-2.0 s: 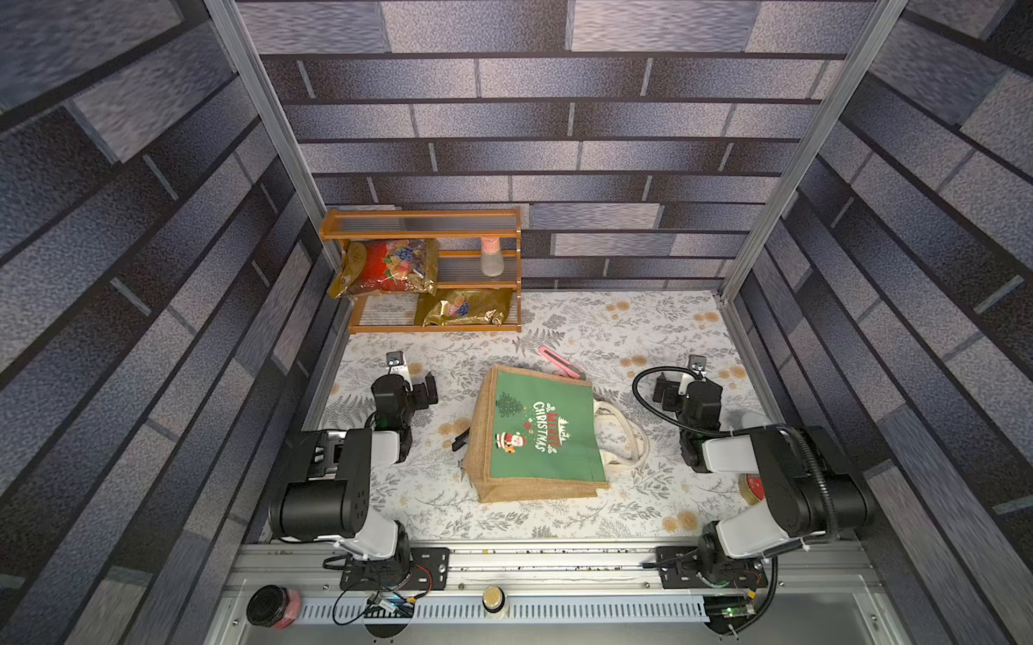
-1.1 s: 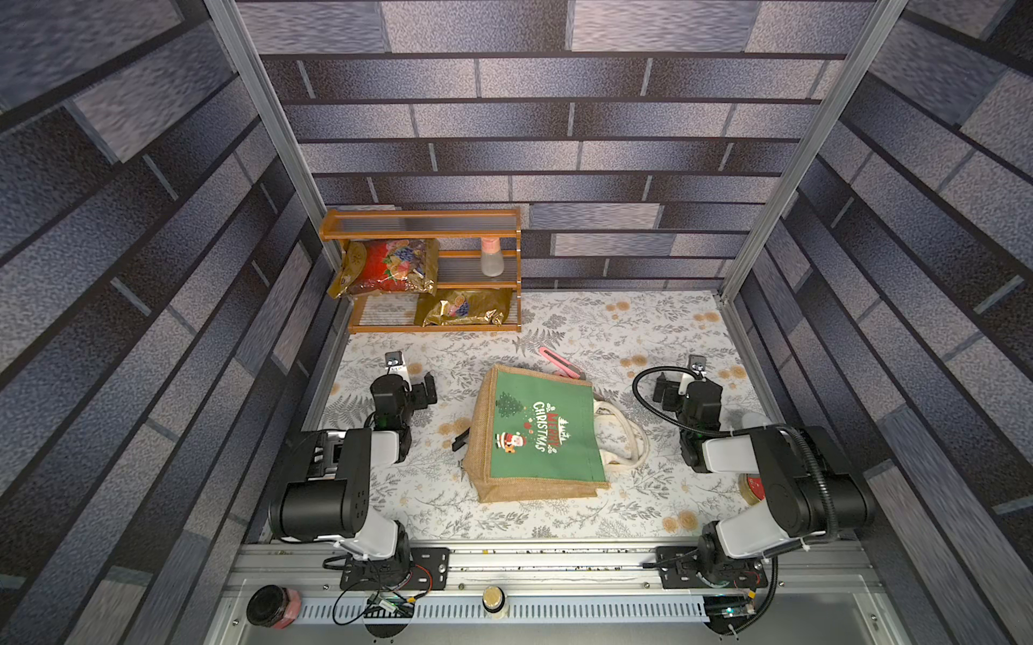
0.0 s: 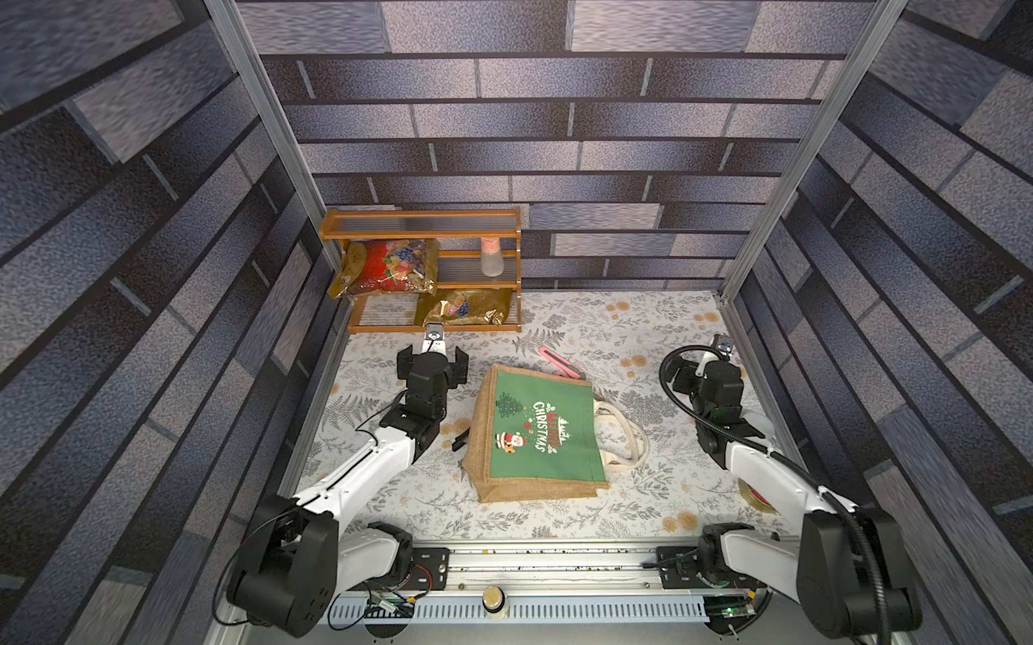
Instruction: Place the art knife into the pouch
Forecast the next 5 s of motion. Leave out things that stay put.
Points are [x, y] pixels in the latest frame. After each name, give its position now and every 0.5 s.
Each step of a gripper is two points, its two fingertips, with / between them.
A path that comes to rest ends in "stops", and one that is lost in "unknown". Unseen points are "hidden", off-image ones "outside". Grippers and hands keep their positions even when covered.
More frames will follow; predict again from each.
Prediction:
green and burlap Christmas tote bag: [537, 434] [537, 434] [537, 434] [537, 434] [535, 431] [533, 427] [523, 418] [516, 408] [512, 405] [508, 401] [499, 392]
robot's left gripper: [413, 348]/[456, 350] [500, 352]/[542, 371] [572, 377]/[605, 410] [592, 413]/[620, 450] [599, 429]/[621, 465] [592, 425]/[604, 440] [590, 405]/[592, 407] [577, 382]/[579, 383] [535, 358]/[537, 359] [534, 363]/[536, 365] [517, 359]/[519, 360]
robot's right gripper: [672, 354]/[713, 364] [651, 388]/[680, 401] [647, 421]/[674, 435] [650, 439]/[677, 456] [654, 441]/[681, 460] [654, 444]/[681, 463] [649, 443]/[675, 461] [637, 428]/[655, 444] [595, 398]/[614, 411] [550, 383]/[569, 396] [545, 390]/[551, 394]

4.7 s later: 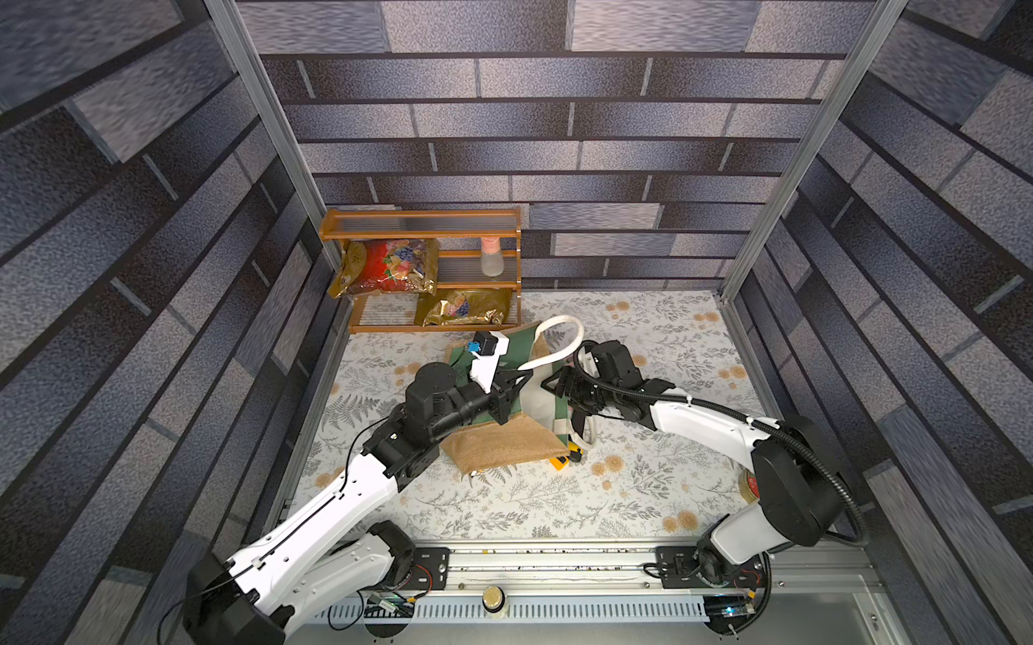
green and burlap Christmas tote bag: [507, 400] [494, 387] [481, 374] [480, 371] [477, 369] [474, 370] stops
robot's left gripper: [529, 370]/[531, 371] [490, 346]/[492, 347] [391, 373]/[423, 352] [420, 345]/[459, 329] [428, 339]/[458, 330] [422, 352]/[429, 350] [423, 360]/[425, 359] stops
robot's right gripper: [541, 386]/[559, 398] [543, 382]/[544, 383] [525, 363]/[526, 364] [519, 359]/[520, 359] [516, 357]/[517, 357] [507, 351]/[516, 351] [532, 358]/[555, 356] [573, 418]/[594, 420] [570, 431]/[588, 435] stops

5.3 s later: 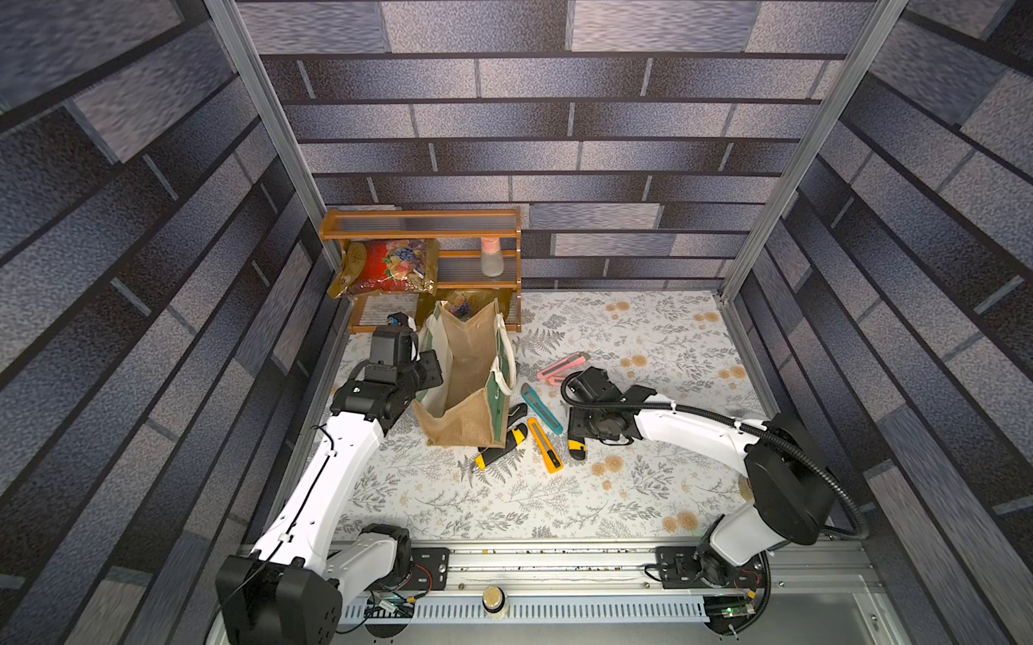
black art knife with yellow band: [576, 431] [576, 431] [576, 431] [576, 431] [576, 431] [579, 427] [558, 371] [491, 324] [475, 359] [467, 398] [467, 400]
robot's right gripper: [578, 426]/[585, 427] [580, 415]/[585, 416] [567, 414]/[588, 417] [565, 431]/[586, 432] [569, 439]/[586, 439] [574, 434]/[590, 434] [549, 373]/[565, 373] [486, 339]/[504, 337] [459, 355]/[475, 352] [454, 340]/[493, 331] [560, 316]/[595, 313]

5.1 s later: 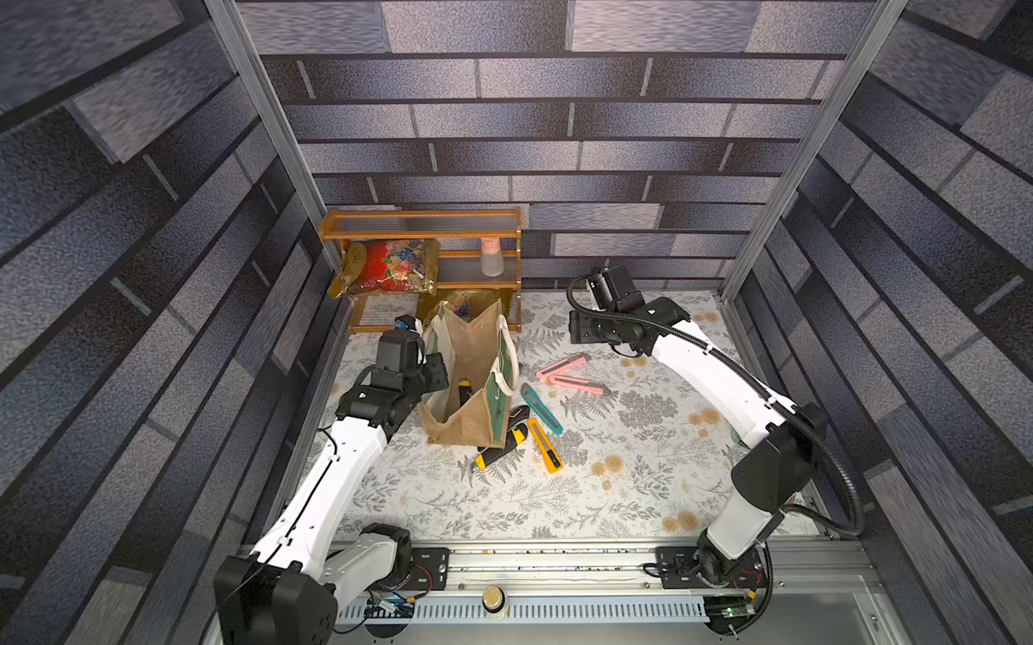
robot's left gripper: [437, 364]/[439, 364] [437, 365]/[440, 364] [438, 364]/[441, 364] [438, 364]/[441, 363] [435, 364]/[445, 362] [425, 366]/[458, 359] stops
robot's right gripper: [572, 326]/[604, 324] [577, 364]/[602, 358] [576, 385]/[597, 380] [586, 399]/[601, 396] [589, 400]/[602, 399] [588, 403]/[601, 400] [588, 406]/[601, 404] [588, 410]/[600, 408] [586, 408]/[599, 407] [585, 393]/[594, 393] [575, 385]/[594, 386]

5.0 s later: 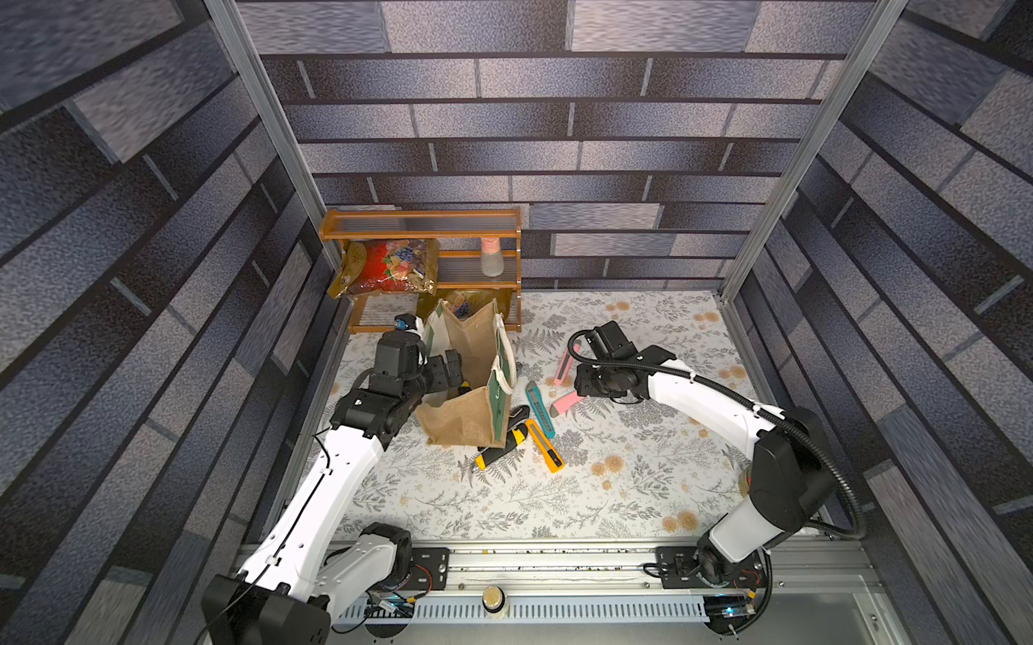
robot's right gripper: [575, 385]/[594, 386] [565, 399]/[582, 402] [561, 401]/[576, 405] [564, 398]/[578, 401] [575, 408]/[592, 410] [576, 414]/[595, 417] [578, 416]/[593, 418] [579, 415]/[593, 417] [582, 412]/[596, 414] [579, 405]/[593, 407] [577, 400]/[590, 402]

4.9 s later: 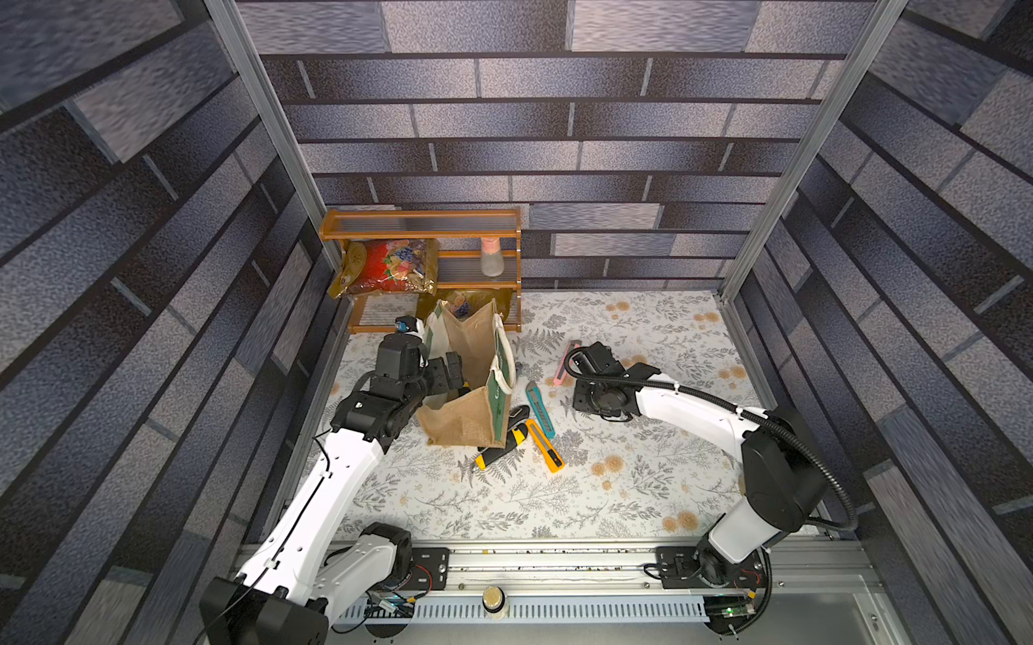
robot's right gripper: [577, 400]/[591, 403] [572, 388]/[586, 391] [560, 368]/[574, 370] [519, 335]/[534, 335] [461, 354]/[476, 351] [464, 343]/[504, 335] [551, 319]/[588, 324] [556, 340]/[586, 347] [571, 349]/[590, 355] stops

